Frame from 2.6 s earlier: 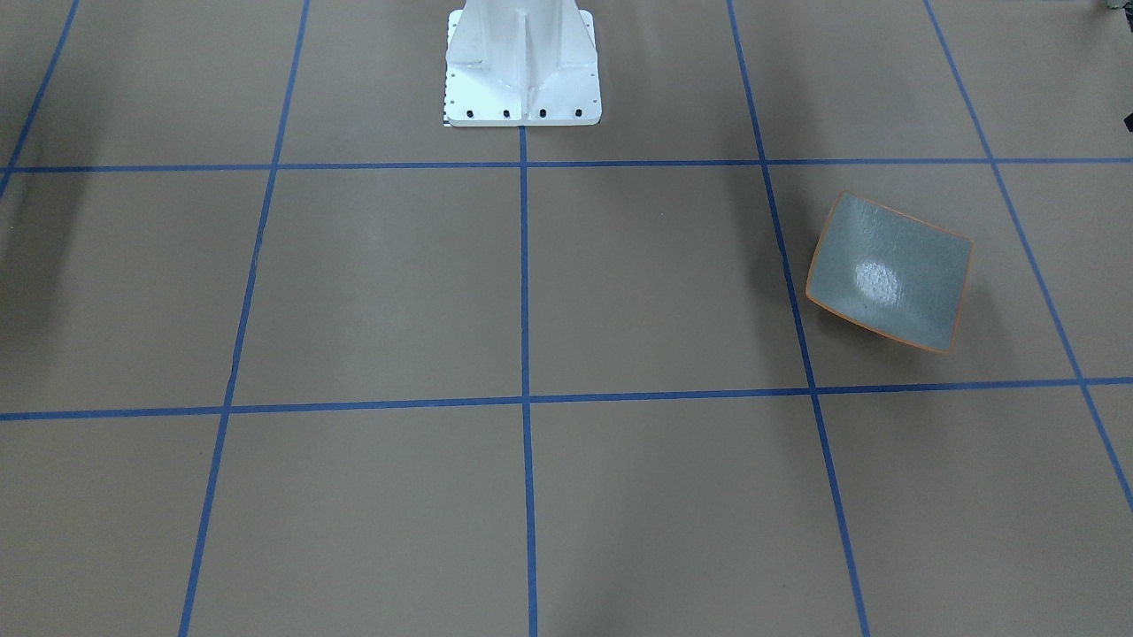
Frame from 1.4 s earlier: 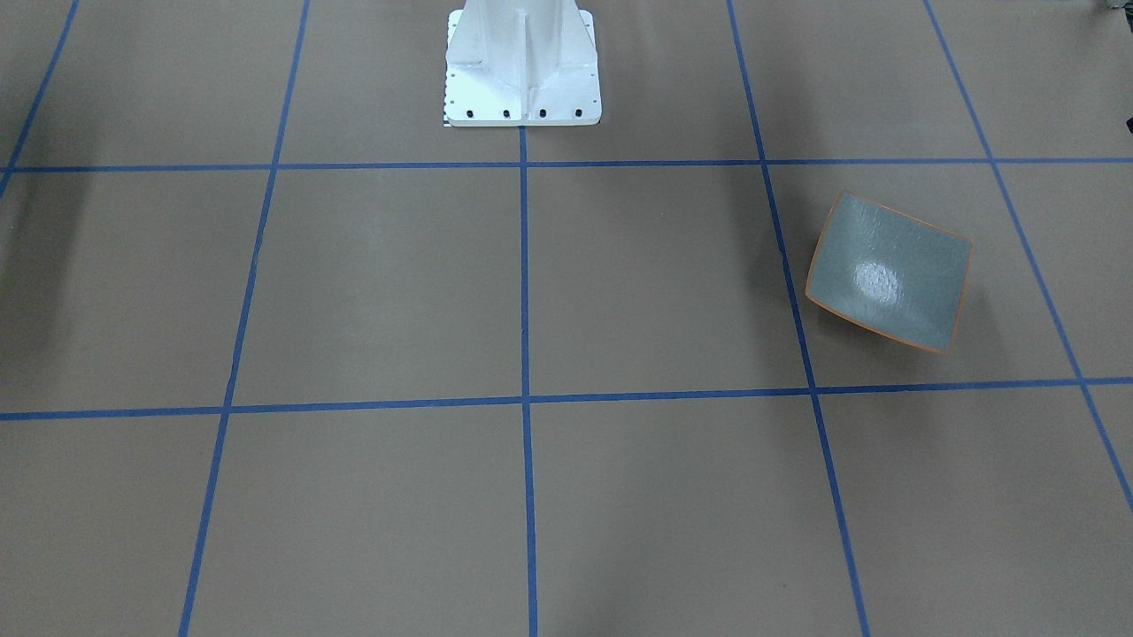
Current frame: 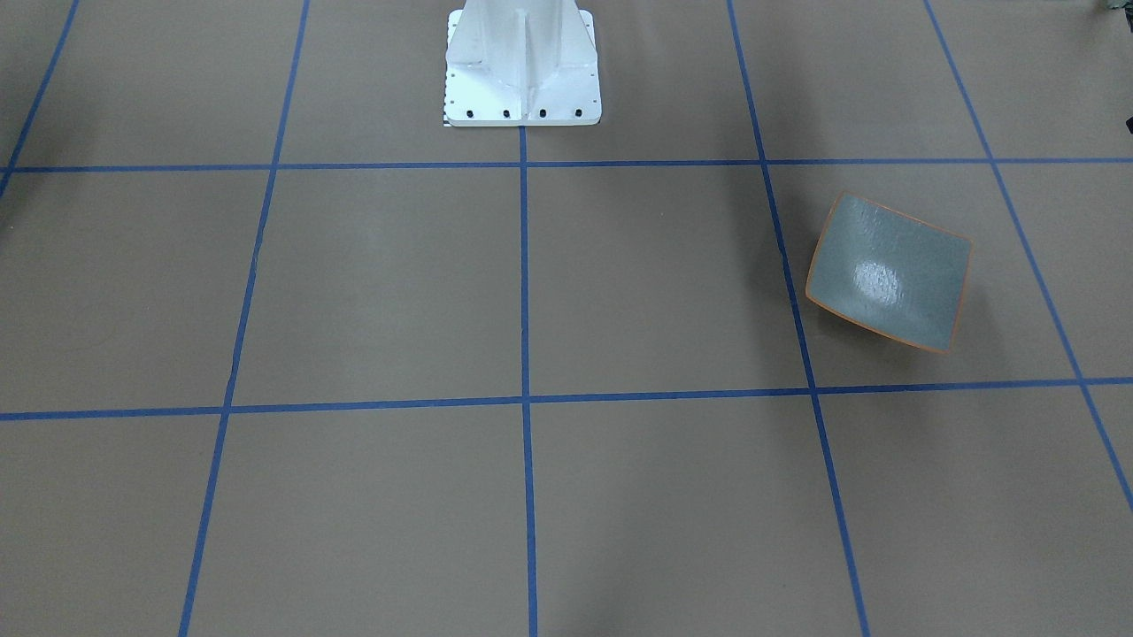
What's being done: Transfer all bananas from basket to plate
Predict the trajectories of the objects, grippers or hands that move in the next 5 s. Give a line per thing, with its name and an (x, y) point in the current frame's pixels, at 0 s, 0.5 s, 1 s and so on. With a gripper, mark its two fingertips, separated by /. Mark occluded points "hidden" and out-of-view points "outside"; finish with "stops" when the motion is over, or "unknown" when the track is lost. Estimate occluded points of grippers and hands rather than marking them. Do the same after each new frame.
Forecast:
golden yellow banana: hidden hidden hidden hidden hidden hidden hidden (277, 330) (435, 281) (530, 248) (566, 224)
robot's left gripper: outside/(1131, 128) outside/(1131, 128) outside/(1131, 129) outside outside outside/(1079, 211) (953, 263)/(891, 231) (824, 245)/(777, 234) (742, 214)/(707, 223) (680, 198)/(645, 212) (639, 183)/(601, 194)
robot's right gripper: outside outside outside outside outside outside (131, 339)/(87, 360) (278, 285)/(240, 310) (428, 236)/(397, 260) (515, 208)/(493, 232) (543, 197)/(524, 222)

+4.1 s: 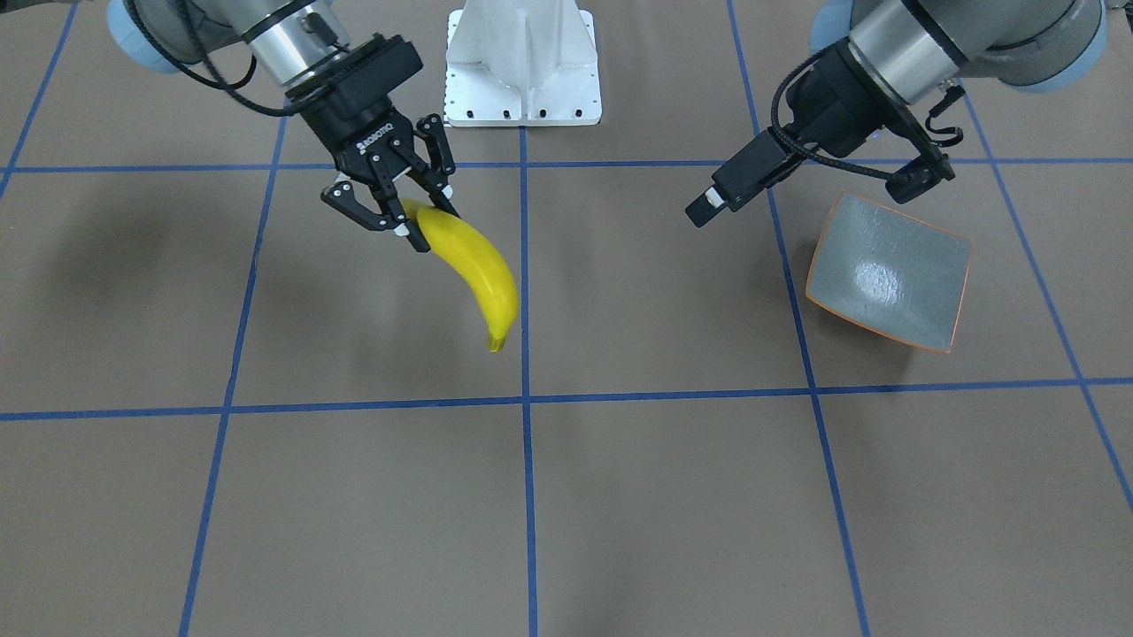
golden yellow banana: (473, 269) (548, 242) (570, 218) (586, 195) (589, 188) (593, 182) (597, 175) (665, 181) (736, 189) (803, 221) (871, 253)
robot's left gripper: (728, 206)/(695, 218) (668, 195)/(633, 208) (635, 182)/(597, 193) (633, 184)/(595, 196) (630, 186)/(597, 196) (618, 191)/(602, 196) (626, 193)/(610, 198) (670, 176)/(654, 179) (763, 203)/(749, 205) (854, 256)/(841, 260) (930, 284)/(920, 288)
robot's right gripper: (455, 226)/(428, 250) (526, 206)/(505, 230) (546, 194)/(527, 218) (560, 165)/(542, 189) (566, 150)/(549, 174) (574, 137)/(548, 171) (566, 133)/(513, 189) (436, 228)/(356, 278) (211, 311)/(112, 356) (5, 339)/outside outside

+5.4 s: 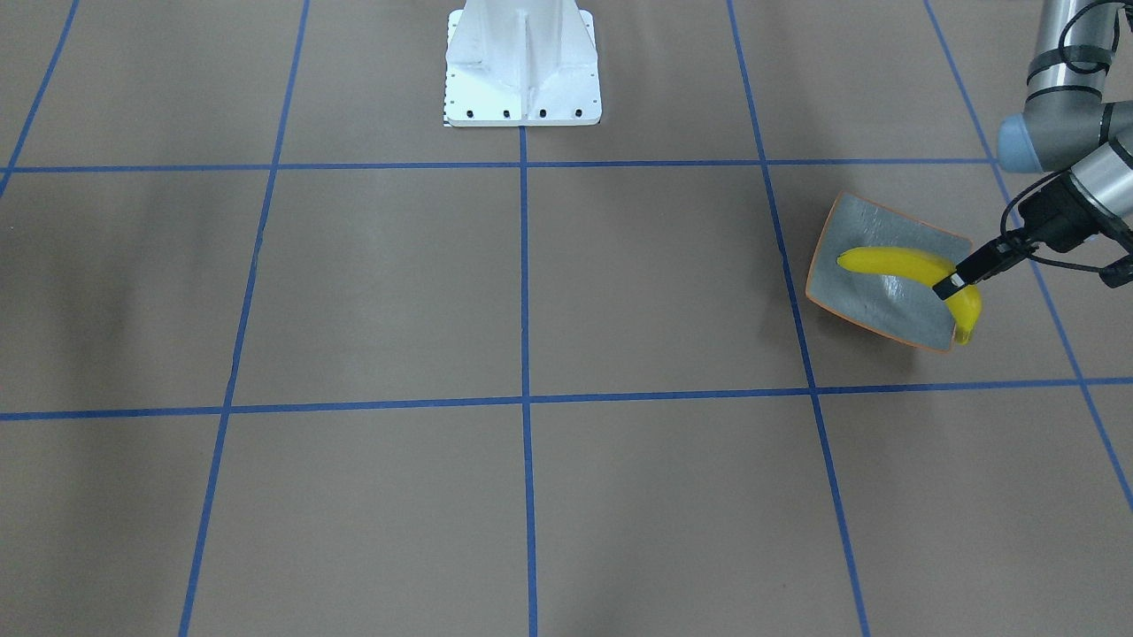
golden yellow banana: (919, 276) (899, 277) (881, 278) (894, 282) stops
robot's left gripper: (949, 290)/(938, 293) (954, 296)/(942, 299) (960, 284)/(935, 285) (967, 264)/(939, 251) (970, 263)/(938, 244) stops

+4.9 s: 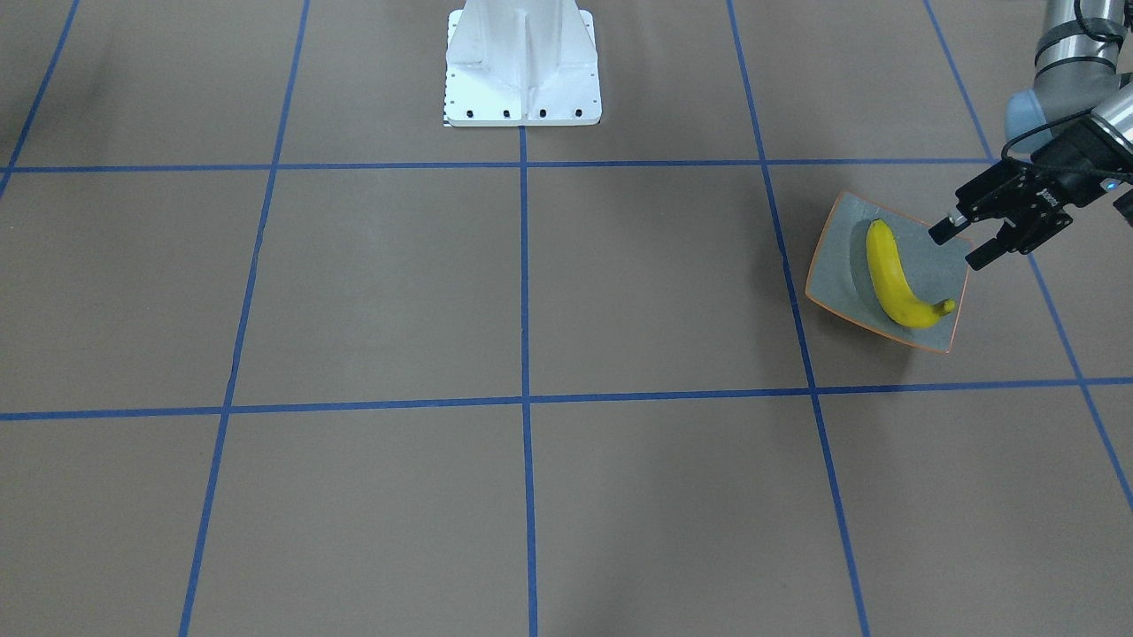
bright yellow banana: hidden hidden hidden hidden hidden hidden hidden hidden (287, 329) (370, 300) (479, 261)
robot's left gripper: (969, 264)/(934, 239) (969, 264)/(934, 239) (970, 264)/(935, 239) (969, 264)/(935, 240) (965, 265)/(931, 239) (934, 276)/(896, 239) (817, 295)/(773, 250) (740, 250)/(689, 224) (677, 199)/(626, 192) (668, 194)/(625, 200) (666, 195)/(627, 210)
robot's right gripper: outside outside outside outside outside outside outside outside (179, 281)/(145, 304) (407, 256)/(381, 278) (507, 223)/(483, 242)

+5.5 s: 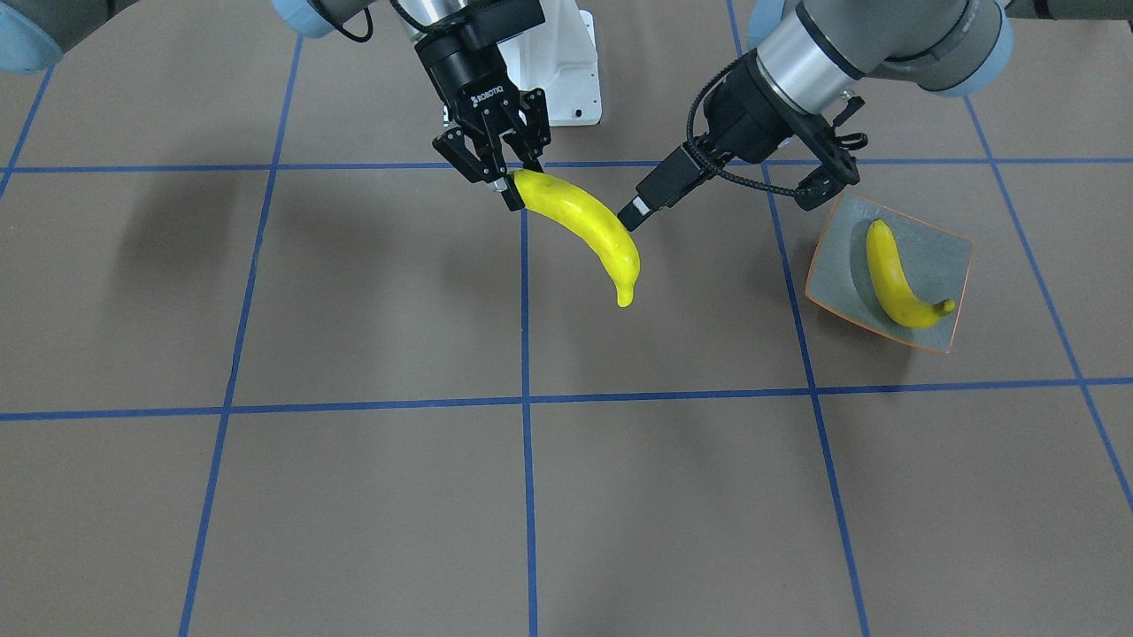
bright yellow banana: (586, 223) (596, 207) (606, 190) (616, 174) (626, 172) (640, 172) (711, 176) (781, 182) (832, 202) (884, 223) (907, 239)
robot's left gripper: (664, 202)/(627, 221) (660, 202)/(624, 223) (648, 204)/(612, 223) (625, 207)/(609, 215) (625, 207)/(609, 214) (656, 205)/(640, 211) (724, 189)/(708, 190) (795, 214)/(779, 210) (860, 239)/(841, 232) (921, 260)/(899, 252) (933, 263)/(912, 253)
robot's right gripper: (545, 195)/(522, 209) (558, 177)/(536, 188) (571, 156)/(550, 168) (573, 153)/(551, 165) (584, 126)/(537, 152) (562, 133)/(498, 169) (421, 230)/(335, 272) (232, 299)/(126, 346) (22, 347)/outside outside outside

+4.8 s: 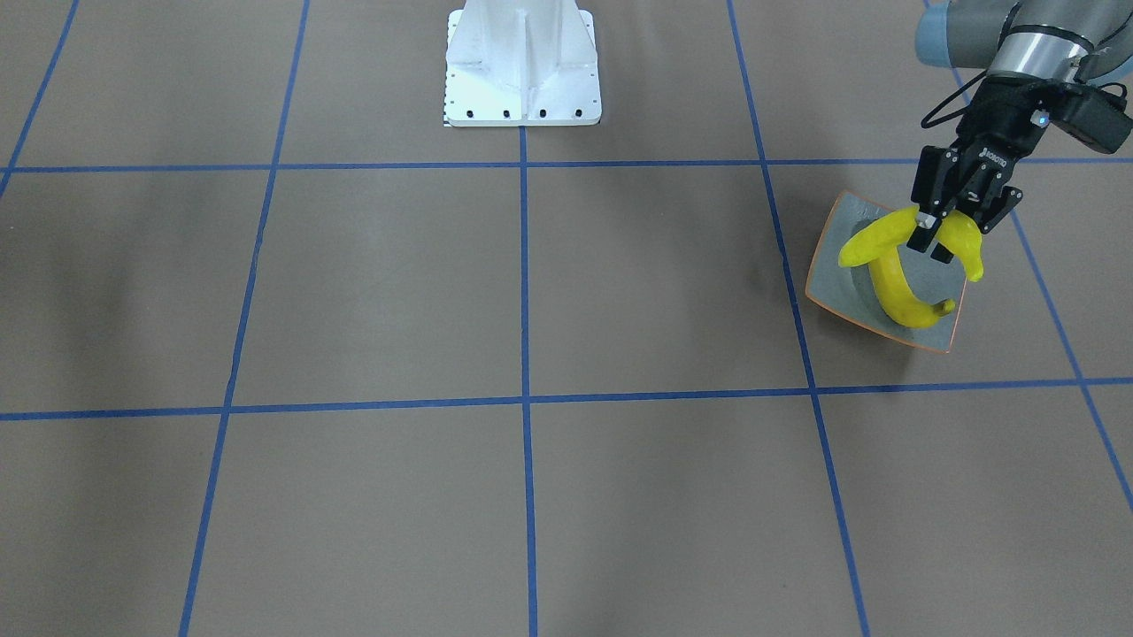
bright yellow banana: (915, 235) (895, 244) (881, 279) (876, 301) stops
robot's left gripper: (938, 261)/(917, 251) (915, 274)/(895, 265) (890, 267)/(872, 254) (903, 275)/(864, 247) (900, 272)/(862, 243) (954, 281)/(906, 257) (960, 252)/(902, 225) (944, 254)/(885, 224) (937, 257)/(878, 225) (930, 259)/(870, 225) (926, 259)/(866, 225)

